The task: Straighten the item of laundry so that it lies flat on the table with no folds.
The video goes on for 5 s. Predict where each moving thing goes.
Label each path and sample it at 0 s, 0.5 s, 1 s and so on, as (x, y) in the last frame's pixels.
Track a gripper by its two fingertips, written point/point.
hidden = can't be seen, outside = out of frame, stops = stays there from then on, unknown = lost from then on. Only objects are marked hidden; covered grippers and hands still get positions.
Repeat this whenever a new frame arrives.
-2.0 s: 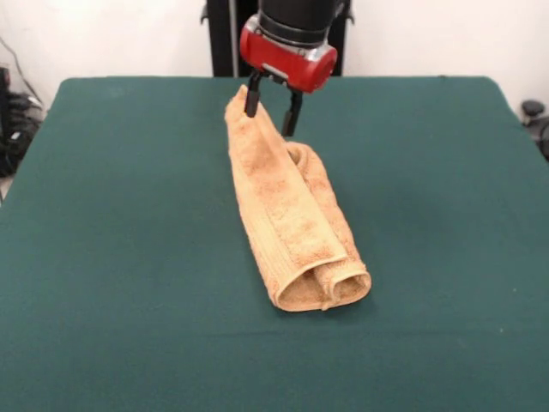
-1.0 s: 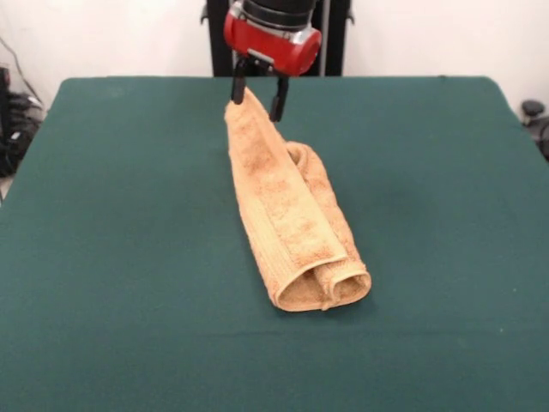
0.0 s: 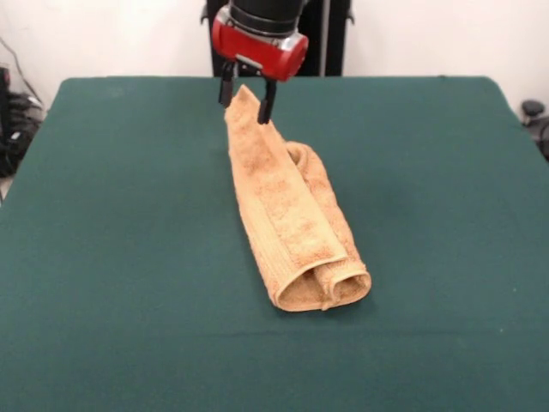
gripper: (258, 123)/(230, 110) (256, 128)/(229, 116) (260, 141)/(232, 132) (265, 143)/(237, 137) (264, 125)/(236, 119) (252, 92)/(224, 86) (267, 100)/(239, 96) (283, 114)/(255, 111) (279, 117)/(250, 115) (268, 110)/(237, 107) (276, 118)/(246, 116)

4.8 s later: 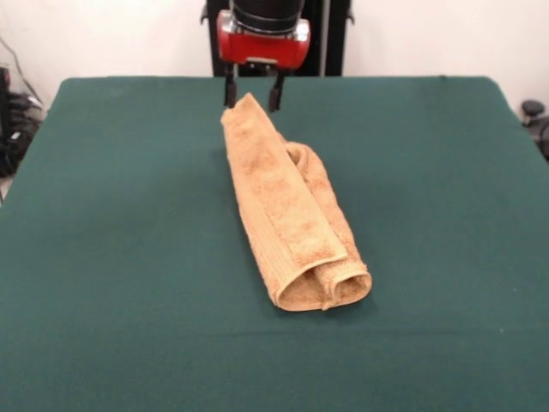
orange towel: (292, 214) (292, 214) (291, 214) (292, 215) (292, 217) (290, 216) (288, 213) (286, 212) (285, 206) (296, 174) (312, 128)
gripper: (270, 112)/(239, 109) (277, 123)/(246, 120) (270, 128)/(241, 126) (267, 132)/(238, 131) (257, 133)/(257, 133) (254, 129)/(254, 129) (236, 113)/(236, 113) (207, 103)/(207, 103) (203, 103)/(203, 103) (208, 66)/(208, 66) outside

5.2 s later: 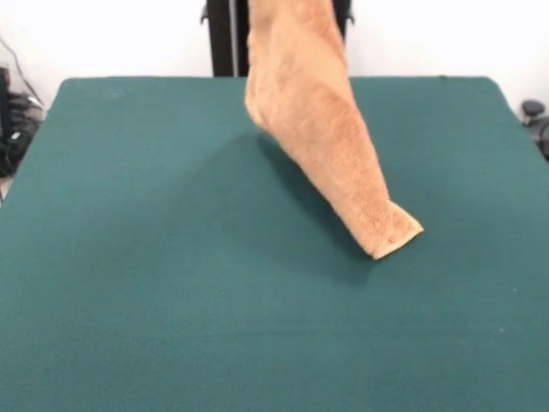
orange towel: (317, 110) (335, 94) (302, 159) (277, 199) (269, 220) (260, 229) (242, 234) (226, 242) (220, 250) stops
gripper: outside outside (252, 55)/(252, 55) (214, 97)/(214, 97) (170, 142)/(170, 142) (107, 178)/(107, 178) (72, 207)/(72, 207) (69, 232)/(42, 215) (51, 216)/(22, 199) (7, 172)/outside (78, 145)/(40, 130)

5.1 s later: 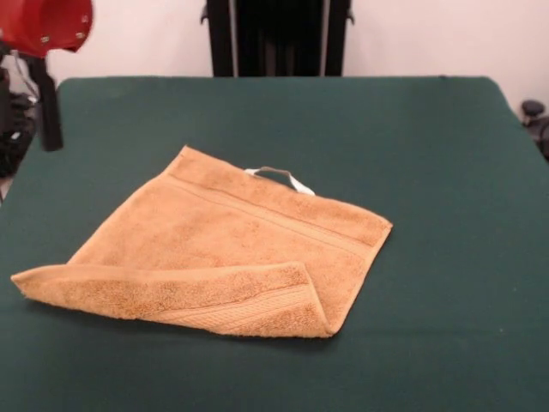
gripper: (46, 147)/(11, 131) (162, 158)/(121, 145) (196, 190)/(153, 177) (225, 225)/(185, 210) (265, 257)/(228, 241) (266, 282)/(234, 266) (267, 284)/(235, 267) (264, 284)/(233, 267) (267, 293)/(238, 276) (272, 297)/(245, 280) (267, 292)/(246, 280)

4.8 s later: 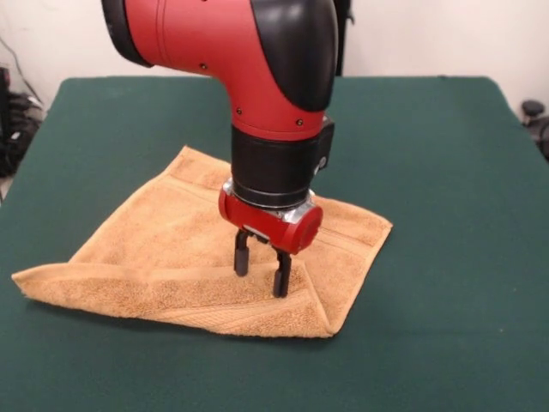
gripper: (273, 295)/(245, 279) (252, 285)/(252, 285) (243, 281)/(243, 281) (242, 280)/(241, 279) (251, 280)/(222, 262) (252, 277)/(223, 259) (262, 275)/(234, 257) (288, 273)/(261, 256) (298, 282)/(269, 265) (289, 283)/(261, 266) (277, 283)/(251, 265)

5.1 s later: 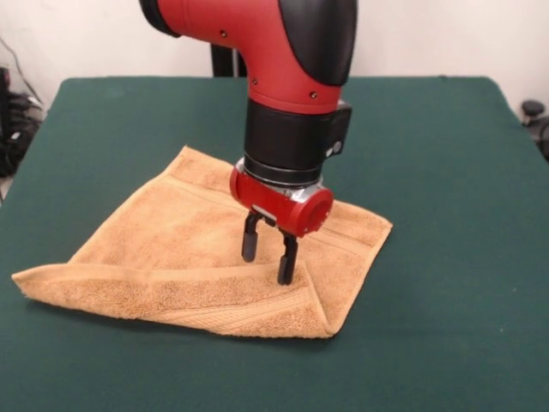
gripper: (277, 282)/(251, 265) (272, 279)/(248, 261) (274, 280)/(250, 262) (272, 283)/(248, 266) (271, 284)/(248, 266) (270, 280)/(246, 262) (248, 284)/(226, 266) (245, 297)/(224, 279) (245, 298)/(224, 280) (236, 289)/(236, 289) (239, 289)/(239, 289)

